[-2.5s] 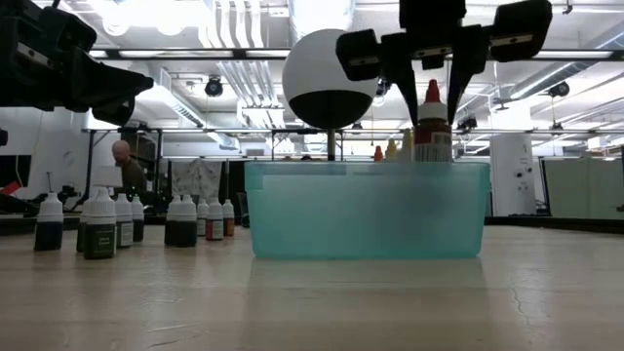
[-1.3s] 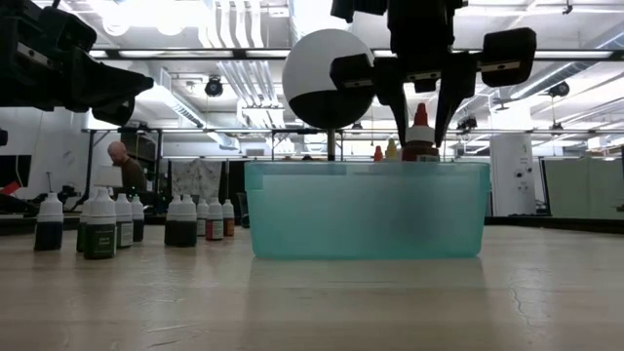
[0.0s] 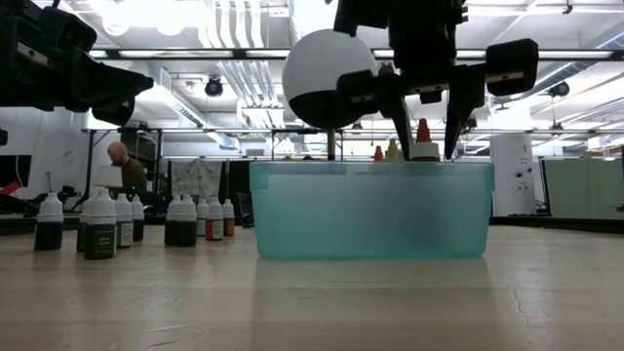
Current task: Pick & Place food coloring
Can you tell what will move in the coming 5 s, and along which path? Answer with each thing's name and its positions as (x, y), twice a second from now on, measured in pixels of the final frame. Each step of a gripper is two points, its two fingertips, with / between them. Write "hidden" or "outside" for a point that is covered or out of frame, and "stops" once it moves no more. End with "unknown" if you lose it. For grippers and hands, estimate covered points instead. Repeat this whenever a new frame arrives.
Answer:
robot's right gripper: (441, 155)/(408, 157) (427, 140)/(396, 142) (423, 98)/(394, 102) (472, 15)/(436, 30) (486, 1)/(452, 20) outside outside outside outside outside outside

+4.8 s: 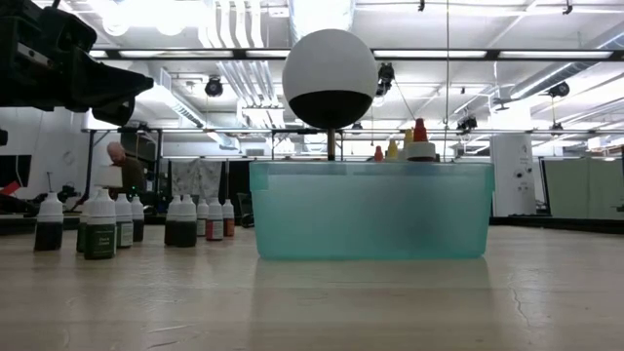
green food coloring bottle: hidden hidden hidden hidden hidden hidden hidden hidden hidden (577, 30) (476, 73)
robot's right gripper: outside outside outside outside outside outside outside outside outside outside (475, 40)/(450, 50)

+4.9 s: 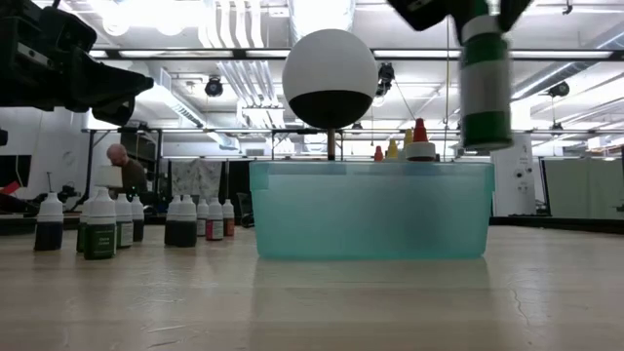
green food coloring bottle: (485, 72) (440, 75) (435, 107) (434, 130) (435, 146) (437, 161) (441, 169) (444, 178) stops
robot's right gripper: (494, 32)/(468, 43) (451, 37)/(426, 43) (440, 66)/(415, 69) (457, 101)/(431, 103) (454, 113)/(428, 114) (449, 130)/(423, 131) (451, 138)/(424, 139) (456, 138)/(425, 141) (456, 138)/(424, 141) (459, 134)/(420, 138) (459, 117)/(417, 120)

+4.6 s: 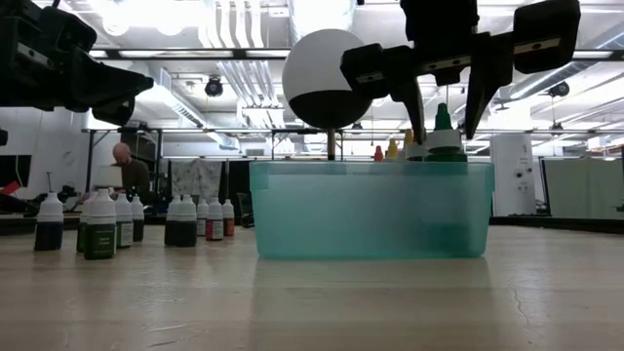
robot's right gripper: (460, 134)/(419, 138) (458, 103)/(417, 107) (454, 22)/(420, 31) (430, 7)/(428, 8) outside outside outside (452, 37)/(452, 37) (477, 88)/(477, 88) (489, 83)/(489, 83) (494, 79)/(494, 79)

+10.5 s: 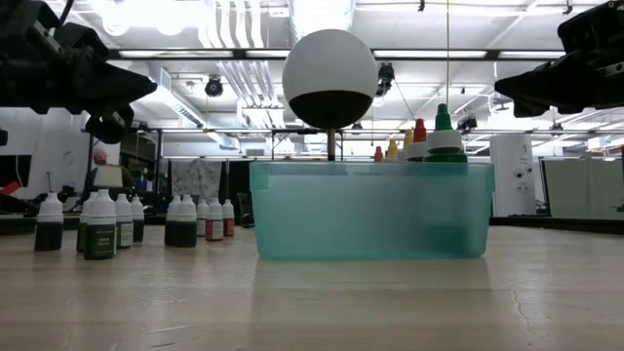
robot's left gripper: (151, 92)/(151, 92) (153, 81)/(153, 81) (166, 52)/(166, 52) outside outside outside (255, 22)/(254, 17) (260, 52)/(259, 51) (225, 78)/(220, 75) (220, 82)/(215, 79) (202, 127)/(197, 126)

